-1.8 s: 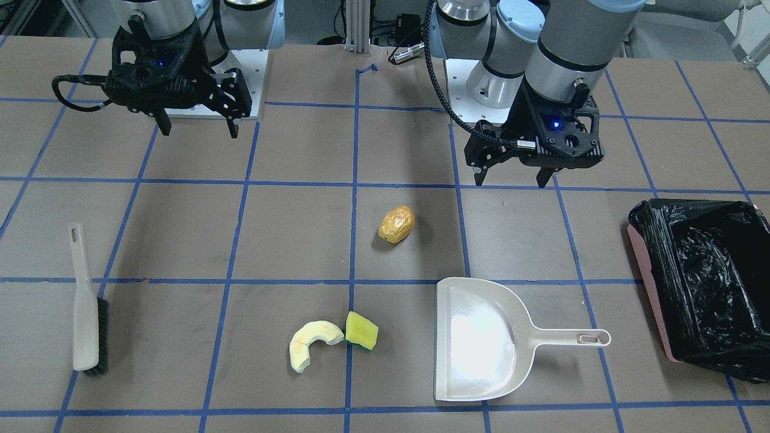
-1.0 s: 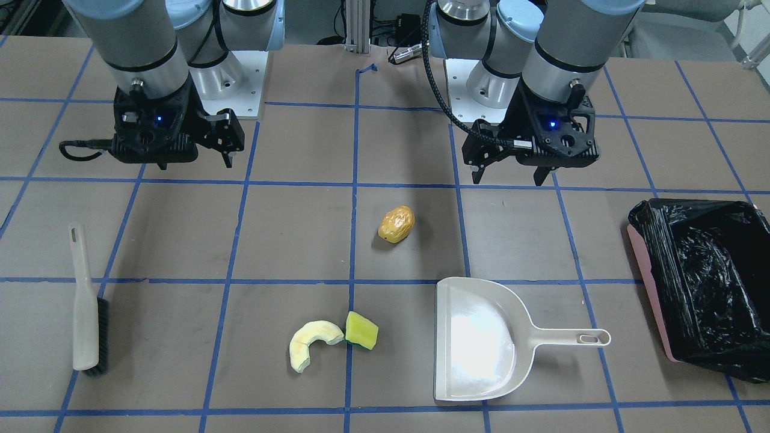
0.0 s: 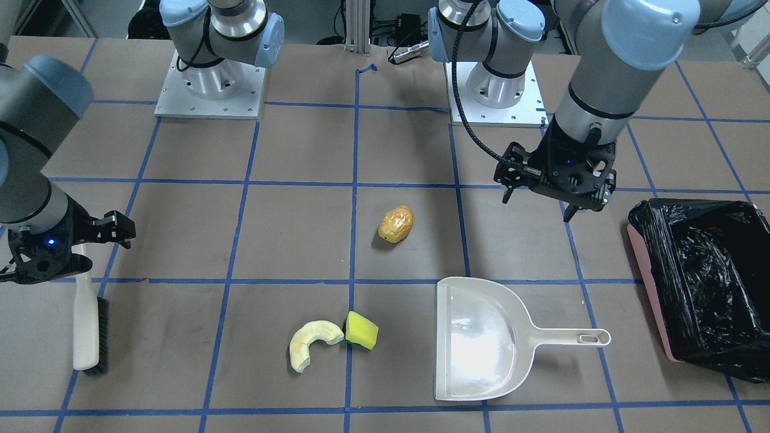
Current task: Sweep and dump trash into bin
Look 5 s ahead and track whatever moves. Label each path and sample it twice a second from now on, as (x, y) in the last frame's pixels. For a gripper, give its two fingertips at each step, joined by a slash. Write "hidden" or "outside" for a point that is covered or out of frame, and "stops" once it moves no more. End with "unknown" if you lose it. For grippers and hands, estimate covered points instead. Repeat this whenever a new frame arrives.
white hand brush: (87, 310) (87, 310) (87, 310) (101, 311) (119, 311) (196, 309) (267, 314) (330, 322) (395, 324) (460, 326) (433, 301)
pale curved melon slice: (313, 343) (313, 343) (313, 343) (313, 343) (313, 343) (313, 343) (333, 341) (362, 340) (415, 340) (476, 340) (482, 335)
yellow-green sponge: (362, 330) (362, 330) (362, 330) (362, 330) (362, 330) (362, 330) (375, 327) (394, 323) (439, 327) (492, 333) (500, 329)
robot's left gripper: (560, 218)/(506, 201) (603, 251)/(554, 218) (621, 291)/(585, 247) (612, 334)/(592, 284) (595, 359)/(583, 309) (581, 359)/(570, 311) (577, 358)/(566, 312) (571, 349)/(565, 322) (570, 344)/(567, 327) stops
robot's right gripper: (129, 244)/(75, 256) (106, 243)/(55, 256) (102, 242)/(66, 251) (90, 245)/(76, 248) (122, 237)/(107, 238) (223, 230)/(209, 229) (281, 233)/(268, 231) (337, 245)/(324, 244) (409, 255)/(397, 255) (462, 246)/(449, 246) (444, 227)/(431, 227)

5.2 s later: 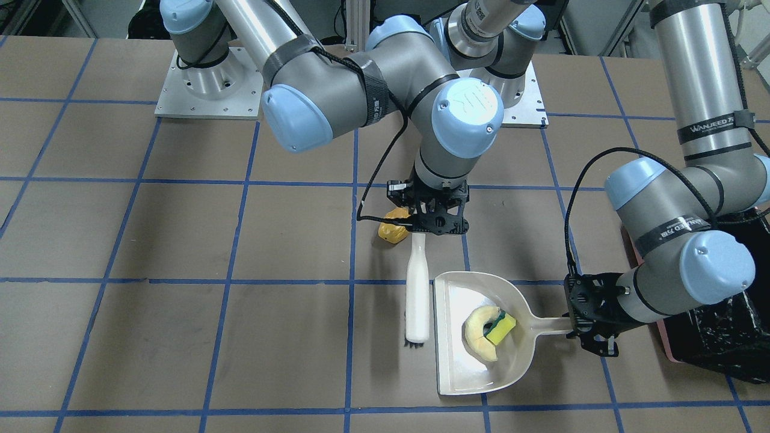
white hand brush: (417, 292) (354, 223) (345, 193) (352, 185) (369, 195) (398, 210) (430, 221) (447, 224) (414, 229) (319, 275) (239, 302)
white dustpan: (494, 331) (503, 297) (492, 260) (484, 240) (481, 239) (480, 238) (481, 239) (483, 241) (485, 243) (497, 248) (529, 252)
golden-brown potato: (396, 224) (396, 224) (396, 224) (396, 224) (396, 224) (421, 237) (453, 255) (469, 266) (474, 269) (489, 273) (527, 278)
pale curved melon slice: (480, 333) (490, 300) (479, 262) (471, 242) (468, 241) (469, 241) (475, 240) (483, 238) (487, 240) (498, 244) (530, 246)
yellow-green sponge: (499, 327) (509, 294) (498, 257) (489, 237) (486, 235) (486, 235) (489, 233) (495, 229) (498, 231) (509, 234) (540, 235)
robot's left gripper: (569, 334)/(566, 317) (578, 300)/(574, 284) (563, 254)/(560, 239) (549, 236)/(546, 222) (546, 235)/(544, 221) (546, 235)/(543, 221) (546, 235)/(543, 221) (549, 236)/(546, 223) (555, 238)/(551, 224) (565, 239)/(560, 226) (581, 240)/(575, 227)
robot's right gripper: (425, 211)/(412, 210) (378, 153)/(366, 149) (372, 132)/(362, 128) (387, 126)/(377, 121) (400, 140)/(391, 134) (421, 164)/(412, 159) (447, 162)/(436, 161) (446, 163)/(435, 163) (420, 164)/(408, 163) (357, 199)/(344, 197) (254, 228)/(241, 225)

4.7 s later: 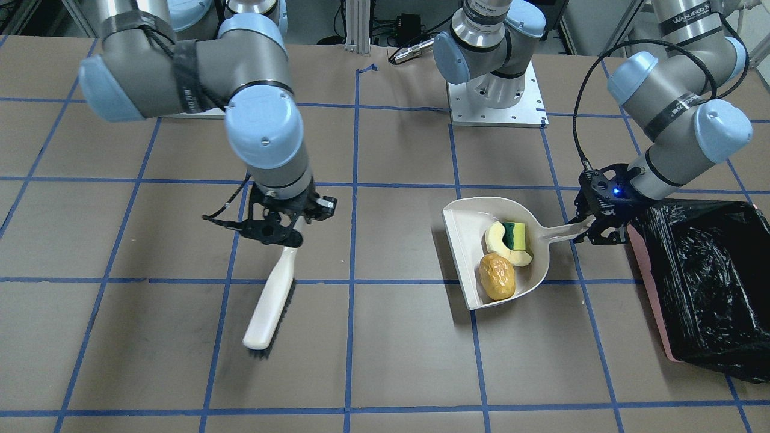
white hand brush: (272, 298) (210, 304) (148, 310) (99, 316) (94, 320) (89, 325) (86, 328) (88, 324) (90, 320) stops
white dustpan: (503, 250) (552, 253) (601, 256) (647, 259) (680, 259) (712, 259) (741, 257) (749, 246) (758, 235) (755, 235) (734, 255)
golden-brown potato: (497, 275) (554, 281) (611, 286) (663, 289) (698, 287) (733, 285) (760, 285) (740, 304) (721, 323) (709, 334) (709, 334)
pale curved melon slice: (504, 245) (552, 246) (600, 246) (645, 246) (679, 246) (713, 245) (739, 247) (720, 265) (701, 283) (688, 295) (688, 295)
yellow-green sponge: (515, 236) (562, 235) (608, 234) (652, 233) (687, 232) (722, 231) (750, 231) (740, 243) (730, 254) (723, 261) hidden
robot's left gripper: (573, 240)/(568, 227) (587, 240)/(580, 227) (653, 237)/(643, 223) (731, 226)/(717, 211) outside/(758, 206) outside outside outside outside outside outside
robot's right gripper: (310, 219)/(296, 216) (216, 230)/(202, 228) (170, 229)/(157, 227) (123, 250)/(109, 250) (111, 260)/(96, 260) (113, 260)/(99, 259) (113, 260)/(99, 260) (120, 262)/(83, 261) (119, 260)/(78, 259) (117, 247)/(69, 245) (121, 236)/(71, 233)

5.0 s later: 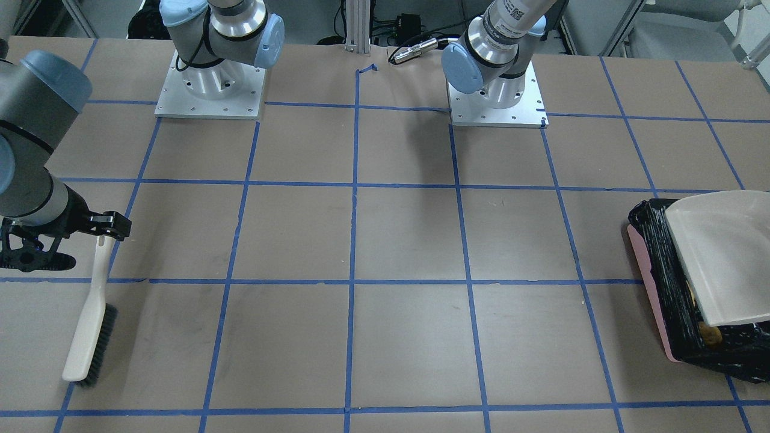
white dustpan: (734, 255) (653, 281) (571, 307) (505, 328) (495, 330) stops
robot's left gripper: outside (724, 284)/(715, 265) (610, 321)/(605, 302) (583, 328)/(579, 310) (570, 329)/(566, 312) (575, 338)/(565, 299) (552, 310)/(536, 269) (511, 277)/(482, 240) (502, 252)/(459, 226) (504, 237)/(454, 220) (506, 232)/(454, 219)
robot's right gripper: (121, 236)/(71, 233) (141, 227)/(87, 222) (151, 183)/(93, 174) (179, 160)/(121, 149) (191, 157)/(134, 146) (192, 157)/(136, 146) (200, 157)/(143, 148) stops

